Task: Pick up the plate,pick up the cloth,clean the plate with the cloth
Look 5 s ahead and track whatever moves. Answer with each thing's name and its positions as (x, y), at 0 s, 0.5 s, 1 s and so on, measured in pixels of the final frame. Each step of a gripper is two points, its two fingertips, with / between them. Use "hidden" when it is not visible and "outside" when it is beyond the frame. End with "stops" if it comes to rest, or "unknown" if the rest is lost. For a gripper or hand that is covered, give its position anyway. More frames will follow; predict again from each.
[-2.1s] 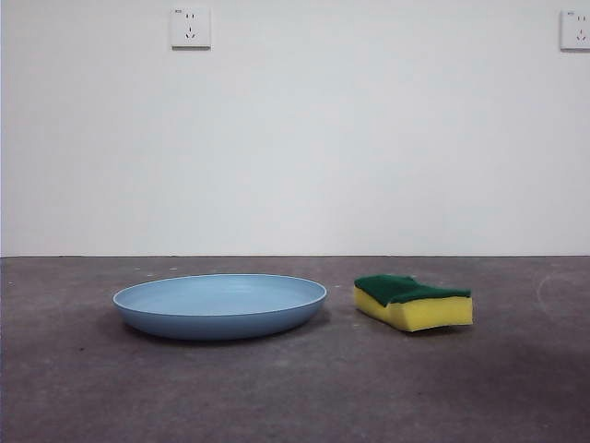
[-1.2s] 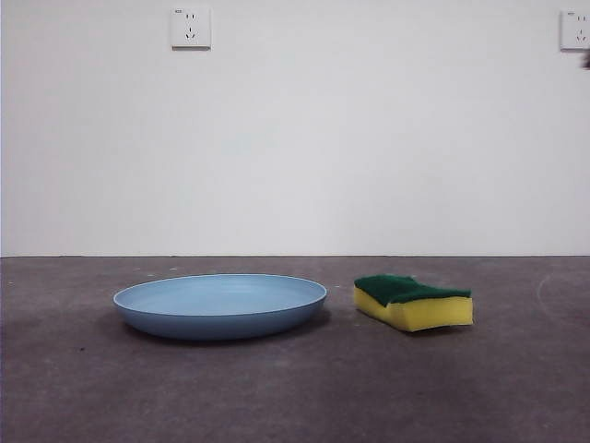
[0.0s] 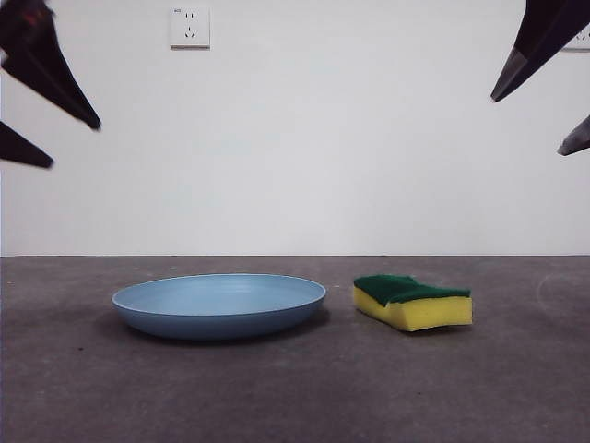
blue plate: (219, 305) (219, 305) (219, 305) (219, 305) (218, 307) (213, 238) (187, 165) (178, 146) (232, 171) (311, 210) (335, 231)
yellow and green sponge: (411, 303) (411, 303) (411, 303) (411, 303) (411, 303) (411, 303) (411, 303) (409, 305) (368, 277) (307, 233) (362, 222)
left gripper: (51, 164)/(99, 127) (79, 218)/(129, 194) (103, 256)/(150, 238) (118, 299)/(161, 287) (130, 300)/(143, 299) (130, 217)/(138, 220) (105, 141)/(113, 144) (97, 122)/(105, 125) (146, 146)/(153, 148) (215, 184)/(222, 184) (235, 205)/(243, 206)
right gripper: (493, 100)/(560, 152) (493, 100)/(560, 152) (493, 100)/(560, 152) (493, 100)/(560, 152) (491, 97)/(556, 150) (445, 117)/(511, 146) (389, 220)/(445, 231) (391, 290)/(416, 292) (361, 272)/(372, 273) (301, 226)/(312, 227) (356, 216)/(365, 217)

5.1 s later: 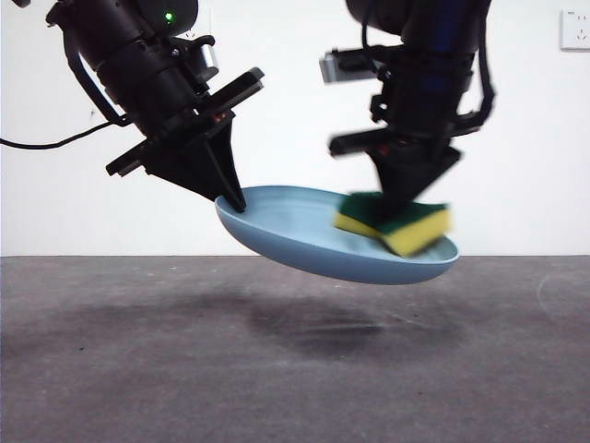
blue plate: (336, 234) (354, 214) (319, 228) (237, 271) (213, 301) stops
yellow and green sponge: (393, 222) (327, 208) (376, 183) (340, 89) (415, 65) (420, 200) (420, 290) (424, 301) stops
left gripper: (234, 209)/(242, 210) (252, 192)/(259, 191) (226, 203)/(233, 204) (158, 234)/(164, 237) (127, 282)/(145, 284) (129, 191)/(187, 178) (132, 122)/(206, 99) (137, 108)/(174, 100) outside outside outside
right gripper: (385, 218)/(395, 219) (326, 199)/(336, 201) (371, 177)/(380, 178) (340, 82)/(351, 84) (415, 55)/(426, 57) (417, 191)/(428, 193) (395, 267)/(436, 269) (426, 142)/(443, 142) (519, 35)/(524, 38) outside outside

